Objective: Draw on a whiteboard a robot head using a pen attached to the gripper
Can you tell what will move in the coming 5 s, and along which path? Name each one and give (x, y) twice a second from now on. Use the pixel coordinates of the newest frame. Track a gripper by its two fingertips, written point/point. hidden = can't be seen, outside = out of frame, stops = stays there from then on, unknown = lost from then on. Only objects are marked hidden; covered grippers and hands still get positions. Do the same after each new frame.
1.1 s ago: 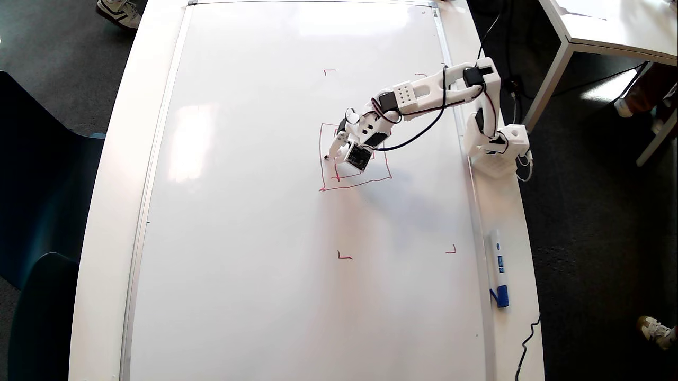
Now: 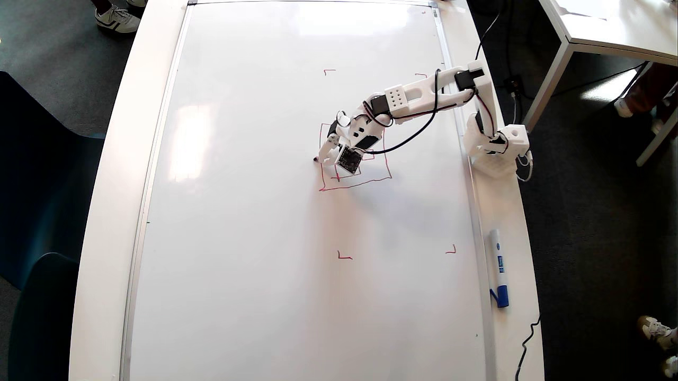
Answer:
red marker pen: (328, 143) (325, 143) (317, 145) (308, 146) (308, 155) (299, 157) (299, 141) (310, 138) (312, 143) (312, 138) (326, 132)
gripper: (318, 164)/(318, 164) (318, 164)/(318, 164) (308, 165)/(308, 165) (298, 166)/(298, 166) (298, 174)/(298, 174) (288, 177)/(288, 176) (289, 161)/(289, 161) (302, 159)/(302, 159) (305, 166)/(305, 166) (302, 169)/(302, 169) (304, 147)/(304, 147)

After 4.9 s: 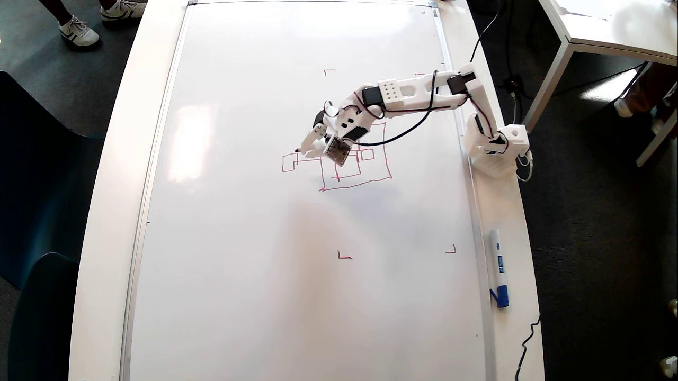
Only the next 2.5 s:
red marker pen: (312, 134) (379, 121) (399, 114) (421, 88) (474, 58) (515, 49)
gripper: (298, 156)/(298, 156) (361, 140)/(361, 140) (380, 125)/(380, 125) (391, 91)/(391, 90) (495, 38)/(495, 38) (550, 41)/(550, 41)

